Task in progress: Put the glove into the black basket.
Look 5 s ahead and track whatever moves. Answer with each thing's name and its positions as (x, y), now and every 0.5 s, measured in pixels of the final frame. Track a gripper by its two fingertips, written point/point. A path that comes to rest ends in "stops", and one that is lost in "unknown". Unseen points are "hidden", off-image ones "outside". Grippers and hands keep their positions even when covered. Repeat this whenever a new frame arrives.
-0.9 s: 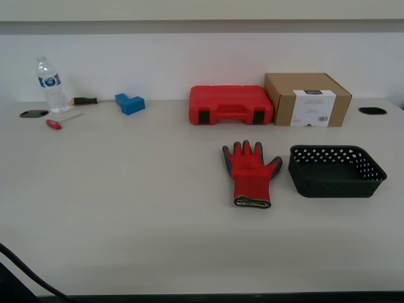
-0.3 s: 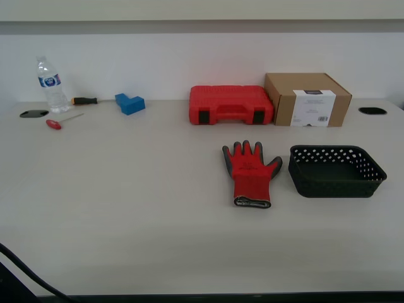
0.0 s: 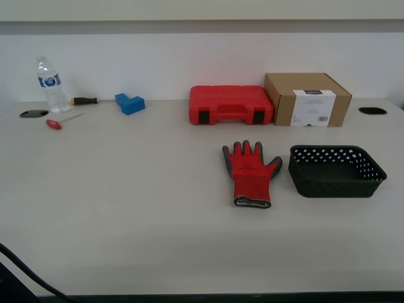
robot's right gripper: outside outside outside outside (294, 45)/(294, 45) (250, 109)/(250, 109) (268, 131)/(269, 131) (256, 159)/(271, 156) (250, 183)/(264, 180) (252, 200)/(265, 197) (249, 196)/(249, 196)

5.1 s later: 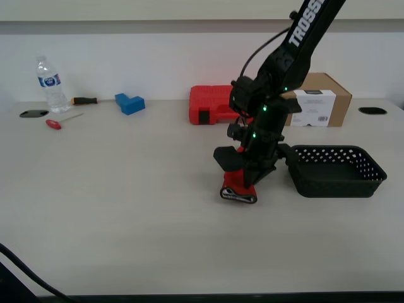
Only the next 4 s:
red and black work glove: (244, 171) (276, 126) (334, 134) (344, 156) (336, 166) stops
robot's right gripper: (245, 185)/(245, 184) (264, 110)/(264, 109) (343, 116)/(343, 116) (332, 139)/(333, 139) (325, 136)/(345, 140) (310, 96)/(325, 100) (310, 88)/(326, 92) stops

